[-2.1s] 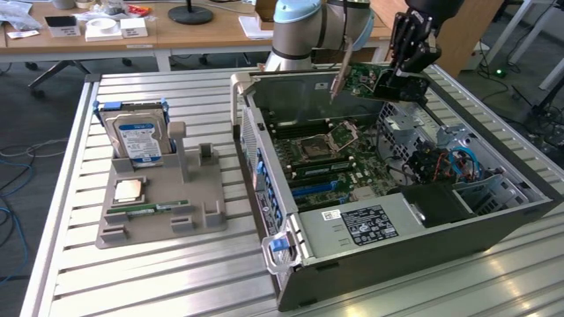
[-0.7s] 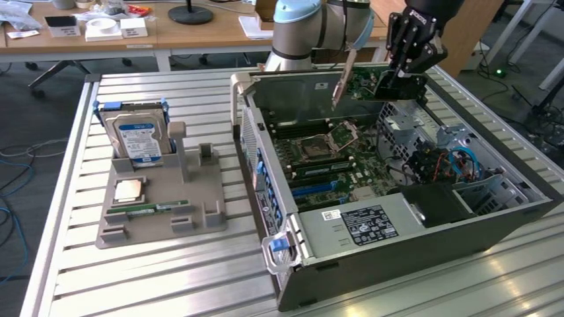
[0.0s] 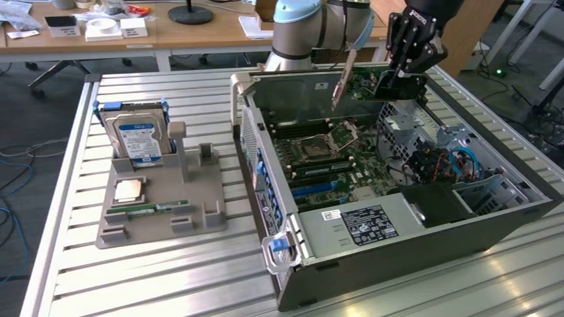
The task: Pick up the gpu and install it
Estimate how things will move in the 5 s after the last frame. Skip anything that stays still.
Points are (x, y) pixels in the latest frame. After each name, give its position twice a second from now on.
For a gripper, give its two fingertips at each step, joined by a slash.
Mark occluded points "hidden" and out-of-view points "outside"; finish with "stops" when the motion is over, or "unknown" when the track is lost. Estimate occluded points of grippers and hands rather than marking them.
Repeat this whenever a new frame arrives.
green graphics card with black cooler: (382, 83) (382, 83) (382, 84) (381, 86) (379, 89) (379, 90) (378, 92) (377, 93) (376, 95) stops
gripper: (389, 79)/(394, 84) (389, 79)/(394, 84) (389, 79)/(394, 85) (388, 81)/(392, 87) (386, 83)/(391, 89) (385, 86)/(390, 91) (385, 87)/(390, 93) stops

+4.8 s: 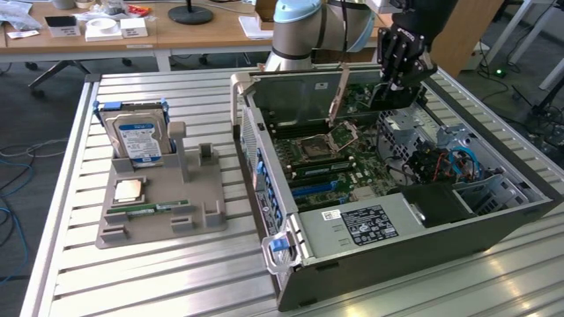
green graphics card with black cooler: (375, 97) (373, 98) (371, 99) (369, 99) (369, 100) (369, 101) (369, 101) (369, 102) (369, 103) (368, 106) (368, 107)
gripper: (383, 90)/(387, 96) (383, 92)/(388, 97) (381, 93)/(385, 99) (375, 94)/(380, 99) (375, 94)/(379, 99) (374, 94)/(379, 100) (374, 94)/(379, 100) (375, 95)/(380, 101) (376, 97)/(381, 103) (376, 99)/(380, 106) (375, 102)/(379, 108)

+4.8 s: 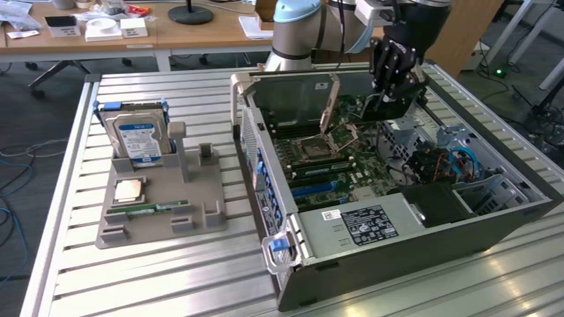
green graphics card with black cooler: (368, 107) (368, 107) (368, 108) (367, 109) (366, 111) (365, 113) (365, 115) stops
gripper: (375, 101)/(379, 108) (375, 102)/(379, 108) (375, 102)/(379, 108) (374, 103)/(379, 109) (373, 106)/(378, 112) (373, 107)/(377, 114) (372, 108)/(377, 114) stops

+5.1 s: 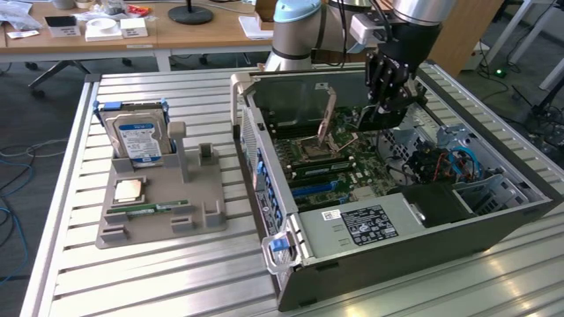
green graphics card with black cooler: (363, 119) (361, 121) (358, 122) (356, 124) (355, 125) (354, 126) (354, 128) (353, 129) stops
gripper: (371, 112)/(375, 118) (368, 113)/(372, 119) (365, 115)/(369, 121) (363, 116)/(367, 122) (364, 118)/(368, 124) (364, 120)/(368, 126) (362, 122)/(366, 128) (362, 122)/(366, 128) (361, 122)/(365, 128) (360, 124)/(364, 130) (361, 127)/(365, 133)

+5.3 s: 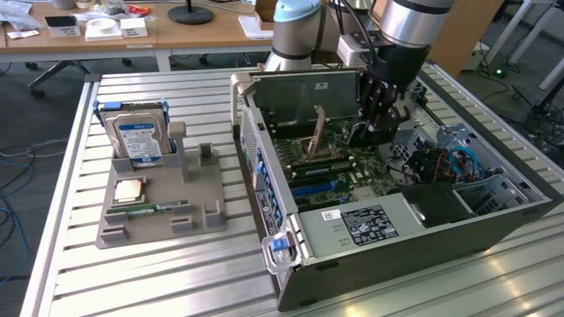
green graphics card with black cooler: (352, 135) (352, 136) (352, 138) (352, 139) (349, 141) (346, 143) (344, 145) (342, 146) (341, 148) stops
gripper: (362, 129)/(366, 135) (361, 131)/(365, 138) (361, 132)/(365, 138) (361, 132)/(365, 139) (358, 133)/(362, 139) (354, 135)/(358, 141) (353, 137)/(357, 143) (351, 140)/(355, 146) (350, 141)/(354, 147) (349, 143)/(353, 150) (348, 145)/(351, 152)

